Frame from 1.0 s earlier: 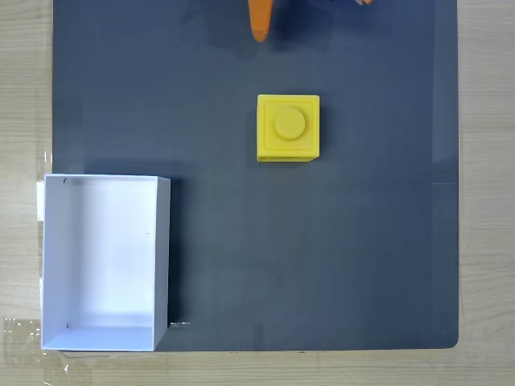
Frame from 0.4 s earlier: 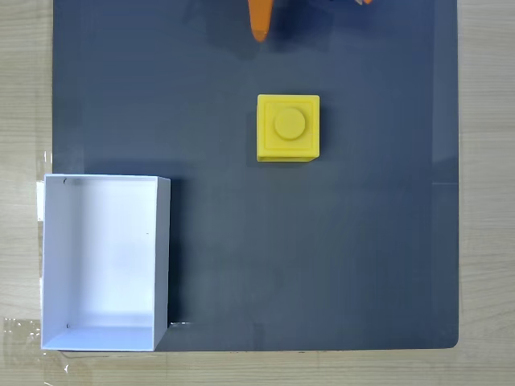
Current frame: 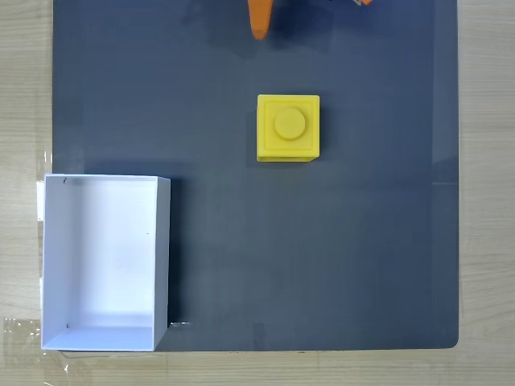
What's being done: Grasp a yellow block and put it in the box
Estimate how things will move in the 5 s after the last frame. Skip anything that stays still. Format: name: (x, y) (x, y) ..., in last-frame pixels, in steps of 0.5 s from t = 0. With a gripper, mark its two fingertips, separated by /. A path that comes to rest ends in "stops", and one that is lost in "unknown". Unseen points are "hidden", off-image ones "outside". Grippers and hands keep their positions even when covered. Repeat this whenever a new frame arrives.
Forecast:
yellow block: (288, 129) (288, 129) (288, 129) (288, 129) (288, 129) (213, 184) (127, 248) (41, 312) (59, 290) (90, 286) (107, 290)
gripper: (263, 38)/(263, 38) (287, 41)/(287, 42) (288, 77)/(298, 109) (275, 86)/(300, 155) (273, 101)/(293, 162) (274, 111)/(286, 145) (254, 230)/(268, 276) (34, 284)/(13, 332) (66, 262)/(55, 302) (93, 262)/(81, 321) (82, 275)/(65, 356)

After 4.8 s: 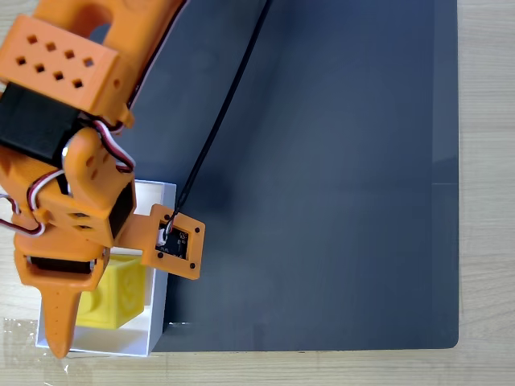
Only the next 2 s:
gripper: (90, 261)/(74, 339) (118, 261)/(113, 295) (254, 50)/(256, 53) (265, 24)/(266, 26) (264, 38)/(265, 40)

